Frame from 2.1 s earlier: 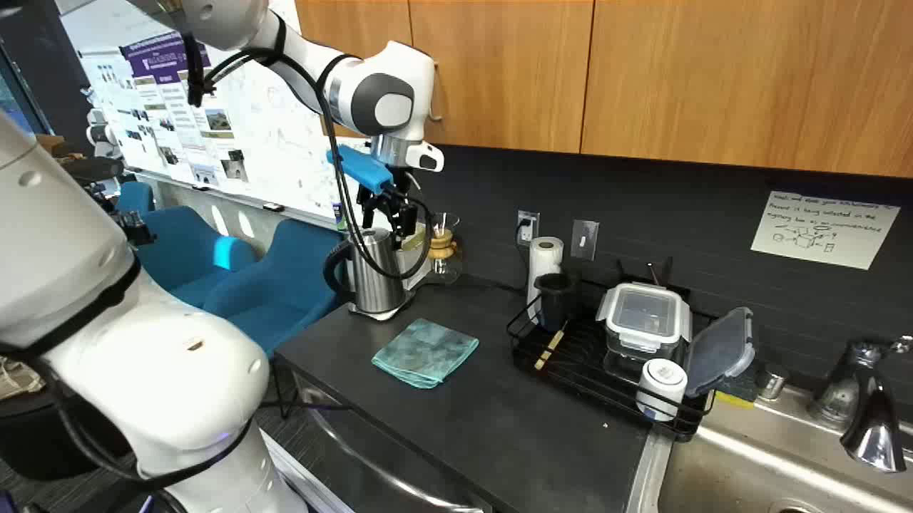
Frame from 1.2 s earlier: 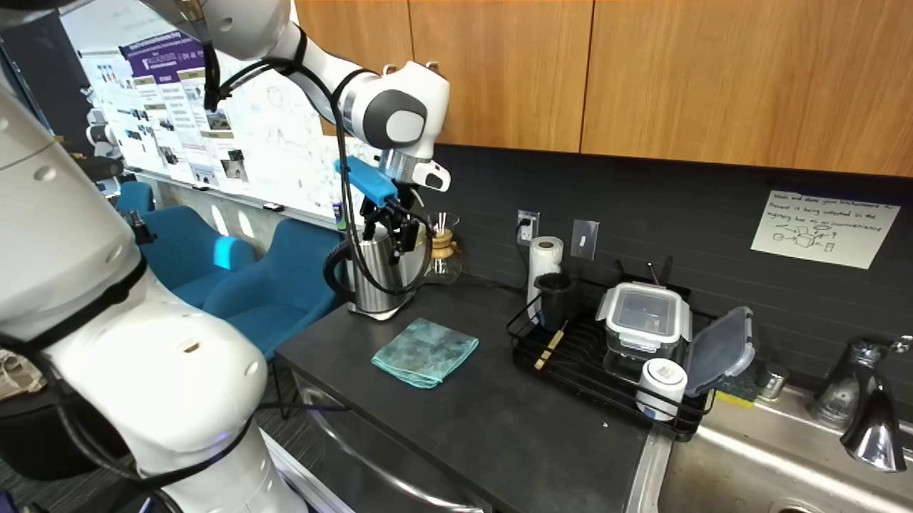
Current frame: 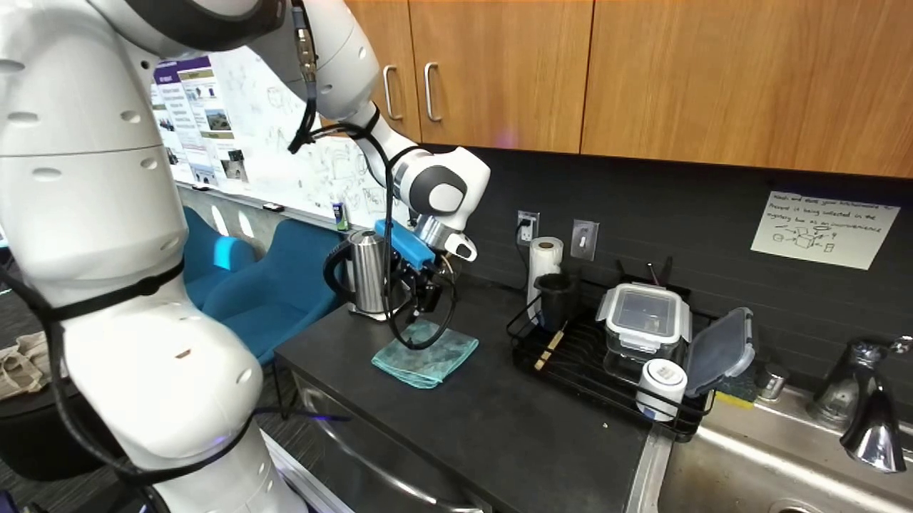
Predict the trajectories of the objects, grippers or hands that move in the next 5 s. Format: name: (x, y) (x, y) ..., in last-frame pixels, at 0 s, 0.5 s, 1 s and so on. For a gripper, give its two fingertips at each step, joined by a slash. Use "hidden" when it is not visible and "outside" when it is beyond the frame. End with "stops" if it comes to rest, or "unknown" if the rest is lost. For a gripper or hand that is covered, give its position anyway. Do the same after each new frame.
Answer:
gripper: (408, 321)/(385, 297) (431, 325)/(404, 303) (439, 335)/(412, 314) (442, 349)/(416, 327) (449, 355)/(424, 333) (445, 374)/(422, 350) (441, 375)/(418, 352) (429, 376)/(409, 352) stops

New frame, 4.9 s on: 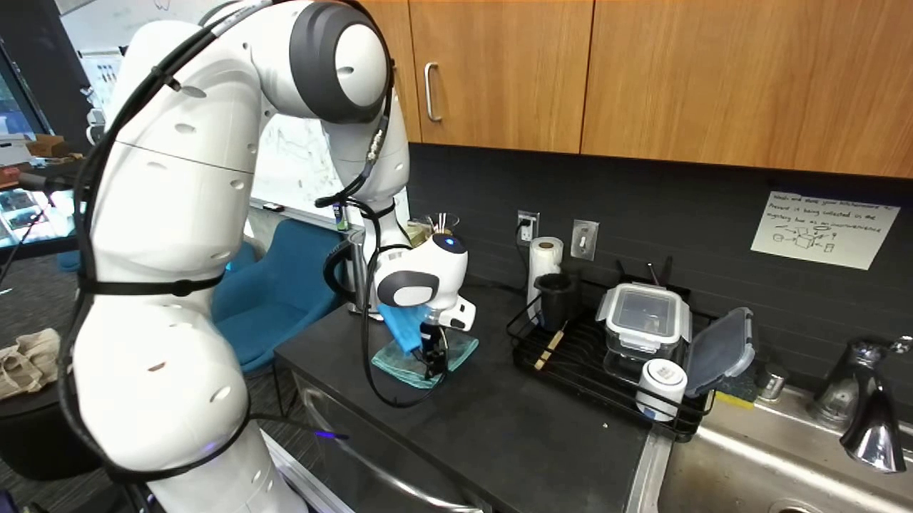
gripper: (428, 376)/(411, 350) (431, 380)/(415, 353) (433, 383)/(417, 355) (434, 387)/(418, 358) (434, 388)/(420, 360) (434, 388)/(420, 360) (434, 387)/(424, 367) (431, 381)/(430, 378) (428, 379)/(427, 377) (428, 379)/(426, 376) (428, 383)/(419, 366)

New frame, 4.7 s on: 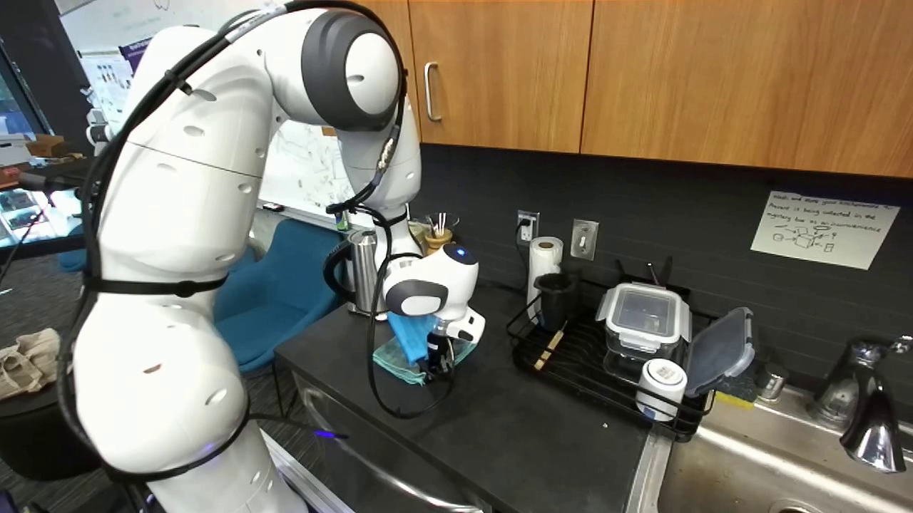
gripper: (428, 381)/(423, 372) (429, 385)/(418, 363) (432, 387)/(418, 359) (432, 387)/(418, 359) (433, 380)/(415, 354) (433, 378)/(415, 352) (433, 377)/(416, 352) (428, 373)/(420, 362) (425, 369)/(424, 368) (421, 370)/(421, 369) (418, 376)/(417, 375)

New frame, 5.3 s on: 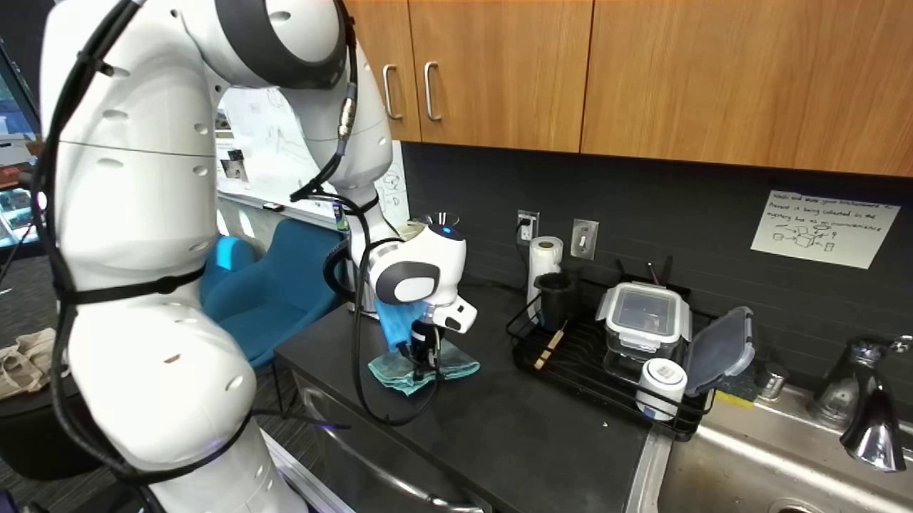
gripper: (417, 379)/(416, 377) (412, 375)/(411, 374) (412, 375)/(411, 374) (412, 378)/(410, 372) (413, 382)/(407, 361) (413, 387)/(405, 358) (409, 406)/(403, 373) (410, 411)/(404, 378) (413, 417)/(399, 384) stops

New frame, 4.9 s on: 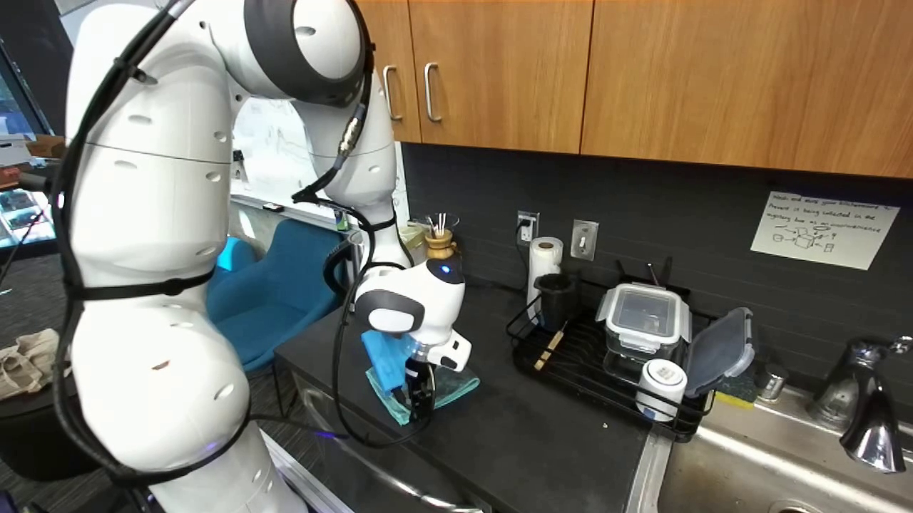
gripper: (413, 418)/(398, 385) (413, 420)/(398, 387) (414, 420)/(400, 387) (413, 416)/(402, 393) (409, 409)/(406, 402) (412, 413)/(404, 397) (413, 405)/(399, 379) (415, 403)/(399, 373) (423, 398)/(405, 371) (443, 371)/(422, 352) (443, 380)/(423, 360)

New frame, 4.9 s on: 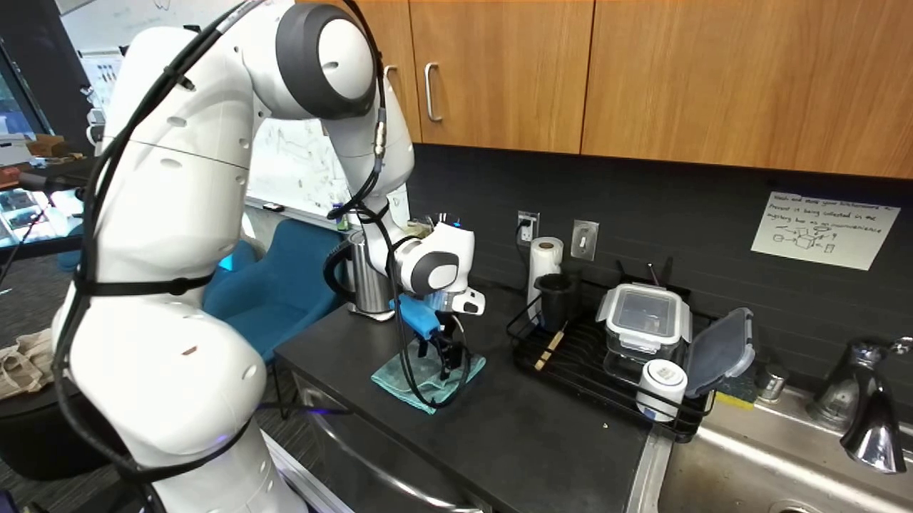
teal cloth: (429, 373) (429, 373) (429, 373) (429, 373) (428, 374) (426, 380) (424, 385) (422, 384) (418, 375) (437, 341) (452, 321)
gripper: (444, 377)/(422, 357) (443, 388)/(423, 366) (443, 388)/(423, 366) (437, 388)/(428, 377) (433, 382)/(433, 382) (429, 374)/(429, 374) (421, 354)/(420, 354) (417, 346)/(416, 346) (421, 326)/(420, 325) (440, 279)/(439, 279) (446, 260)/(445, 260)

